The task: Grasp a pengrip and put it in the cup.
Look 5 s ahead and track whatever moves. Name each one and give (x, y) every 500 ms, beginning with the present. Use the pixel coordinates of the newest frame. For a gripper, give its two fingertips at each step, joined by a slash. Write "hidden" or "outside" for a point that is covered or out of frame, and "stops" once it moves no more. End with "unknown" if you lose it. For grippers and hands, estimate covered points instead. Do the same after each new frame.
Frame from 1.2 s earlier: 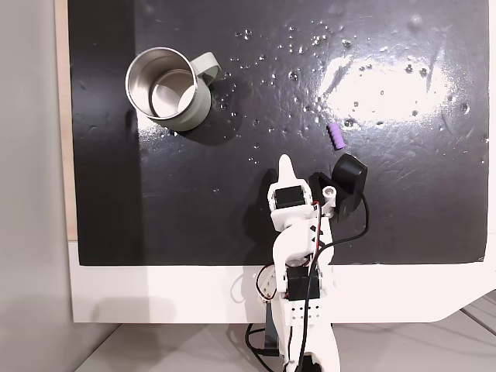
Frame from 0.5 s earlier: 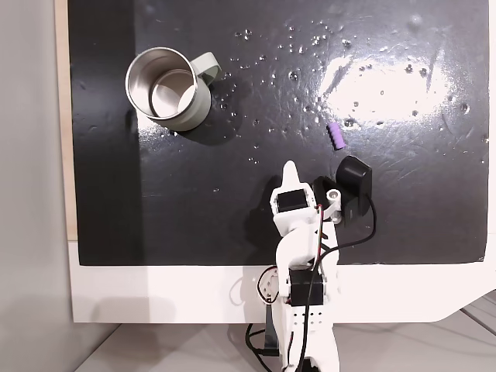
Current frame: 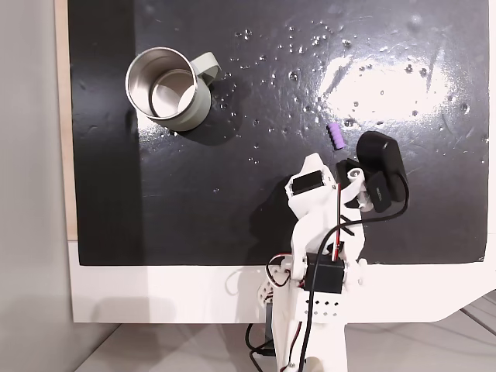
gripper: (321, 156)/(321, 156) (338, 143)/(337, 143) (350, 159)/(327, 150) (365, 153)/(341, 145) (362, 134)/(338, 128) (343, 132)/(320, 128) (338, 142)/(328, 140) (342, 144)/(341, 144) (339, 123)/(339, 123) (284, 77)/(284, 76) (205, 57)/(204, 57)

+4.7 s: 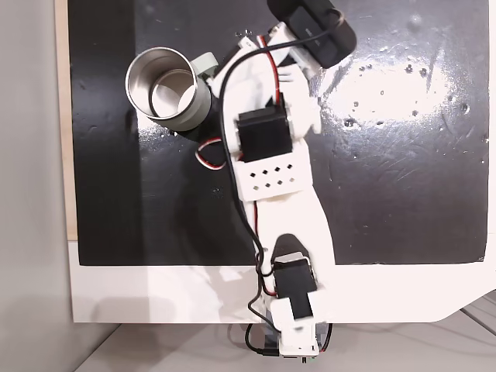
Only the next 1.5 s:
gripper: (250, 62)/(250, 62) (194, 60)/(194, 60) (177, 57)/(176, 57) (162, 61)/(161, 61)

